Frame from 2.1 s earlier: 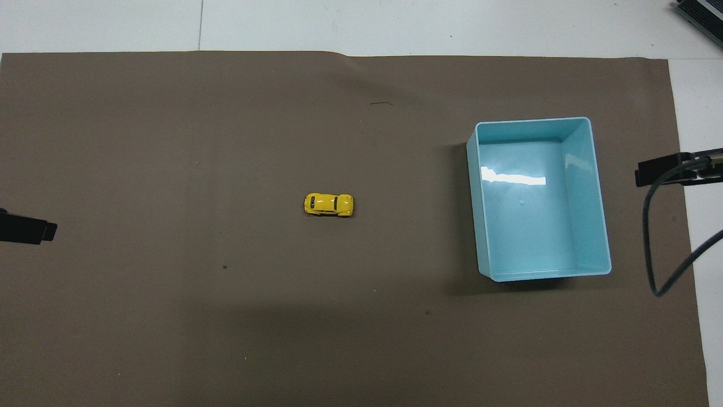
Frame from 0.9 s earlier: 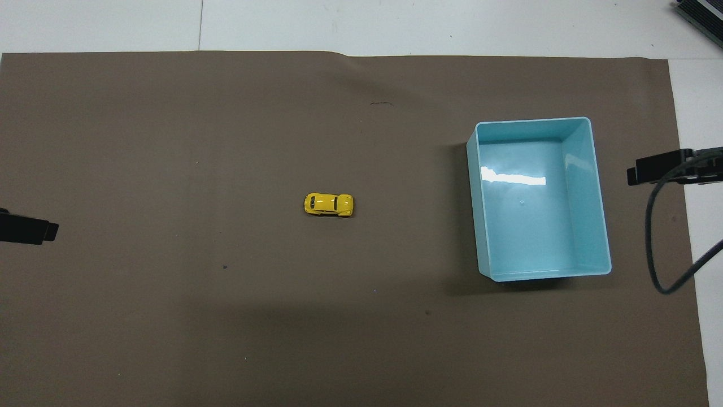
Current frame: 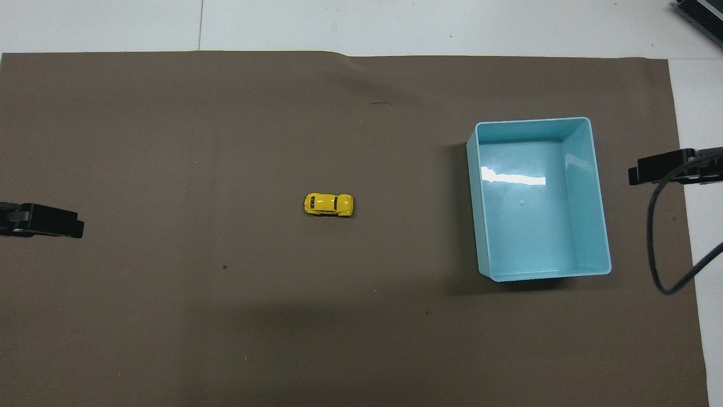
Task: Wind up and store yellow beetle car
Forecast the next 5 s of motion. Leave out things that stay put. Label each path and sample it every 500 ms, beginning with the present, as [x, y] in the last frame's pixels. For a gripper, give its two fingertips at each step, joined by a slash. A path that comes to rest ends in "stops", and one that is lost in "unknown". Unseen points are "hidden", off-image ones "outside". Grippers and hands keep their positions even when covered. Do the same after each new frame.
robot's left gripper: [97, 225]/[30, 230] [169, 211]/[112, 239] [218, 183]/[188, 233] [222, 166]/[214, 221] [262, 166]/[258, 217] [313, 181]/[310, 224] [323, 184]/[322, 224] [324, 179]/[325, 218] [323, 186]/[325, 215] [323, 192]/[324, 210] [304, 190]/[305, 208]

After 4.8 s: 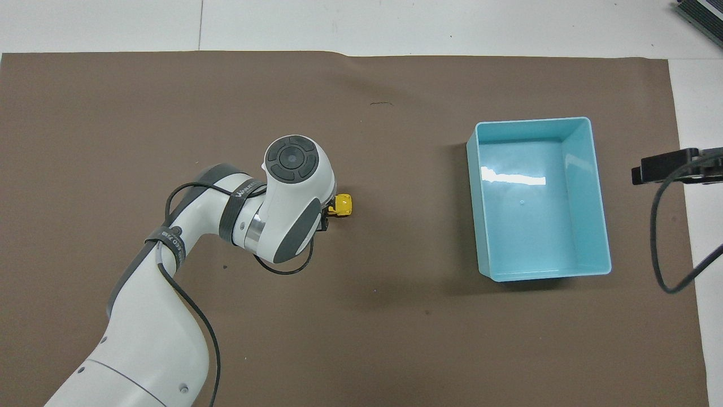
yellow beetle toy car: [328, 205] [297, 202] [302, 201] [336, 202] [419, 202] [440, 202] stops
robot's left gripper: [313, 191]/[314, 209] [290, 189]/[291, 206] [285, 188]/[286, 206] [272, 170]/[270, 208] [271, 169]/[270, 208] [271, 168]/[270, 207] [269, 157]/[261, 197] [242, 146]/[222, 186] [202, 156]/[162, 185] [174, 174]/[123, 182] [142, 183]/[89, 180]
robot's right gripper: [704, 176]/[638, 176] [704, 176]/[638, 176] [704, 176]/[638, 176] [704, 176]/[638, 176] [704, 176]/[638, 176] [705, 176]/[639, 176] [706, 176]/[640, 176] [699, 173]/[636, 180] [654, 162]/[601, 199] [602, 166]/[568, 220] [580, 151]/[565, 213]

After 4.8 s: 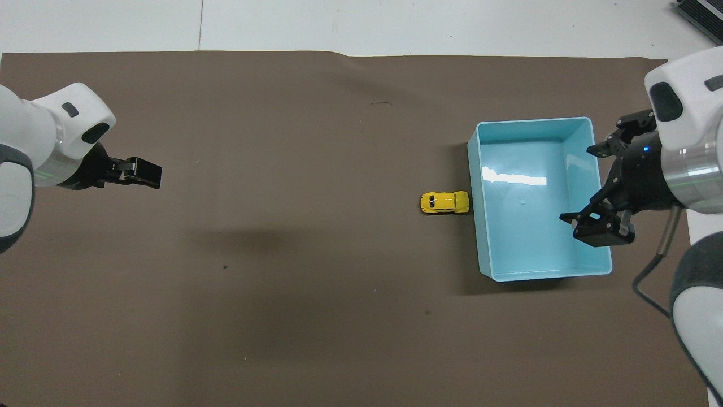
robot's left gripper: [157, 180]/[106, 180] [125, 189]/[68, 183] [81, 212]/[16, 202] [71, 216]/[4, 205] [71, 217]/[4, 206] [52, 219]/outside stops
robot's right gripper: [594, 156]/[568, 216] [550, 154]/[545, 213] [509, 161]/[510, 213] [481, 157]/[483, 205] [467, 162]/[468, 207] [461, 168]/[464, 211] [457, 176]/[459, 217] [448, 183]/[451, 222] [442, 187]/[445, 224] [442, 196]/[443, 214] [443, 188]/[444, 207]

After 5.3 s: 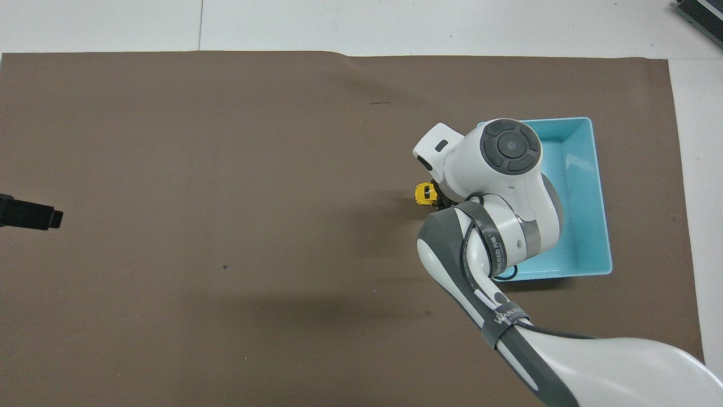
yellow beetle toy car: [442, 193] [465, 187] [508, 181] [527, 198] [539, 208] [533, 215] [528, 217] stops
robot's right gripper: [436, 181]/[437, 201] [460, 178]/[461, 199] [504, 170]/[507, 191] [523, 188]/[526, 208] [538, 199]/[541, 218] [530, 206]/[534, 224] [525, 207]/[528, 226] [524, 200]/[529, 233] [525, 191]/[532, 230] [528, 171]/[535, 213] [530, 160]/[537, 204]

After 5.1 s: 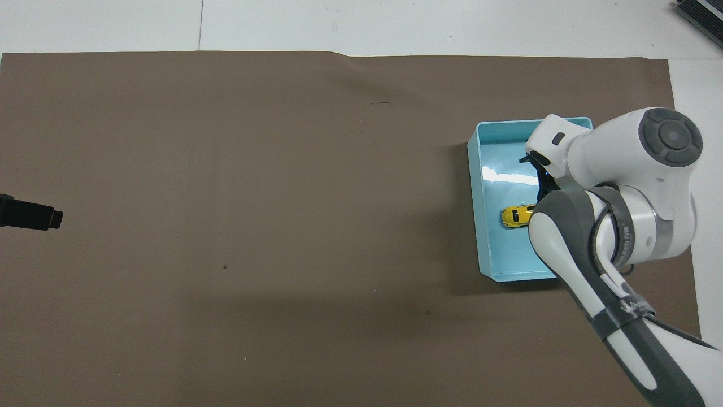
robot's right gripper: [533, 158]/[540, 203] [590, 152]/[586, 206] [618, 163]/[584, 209] [621, 171]/[573, 204] [634, 187]/[574, 199] [645, 191]/[581, 190] [649, 191]/[584, 186] stops

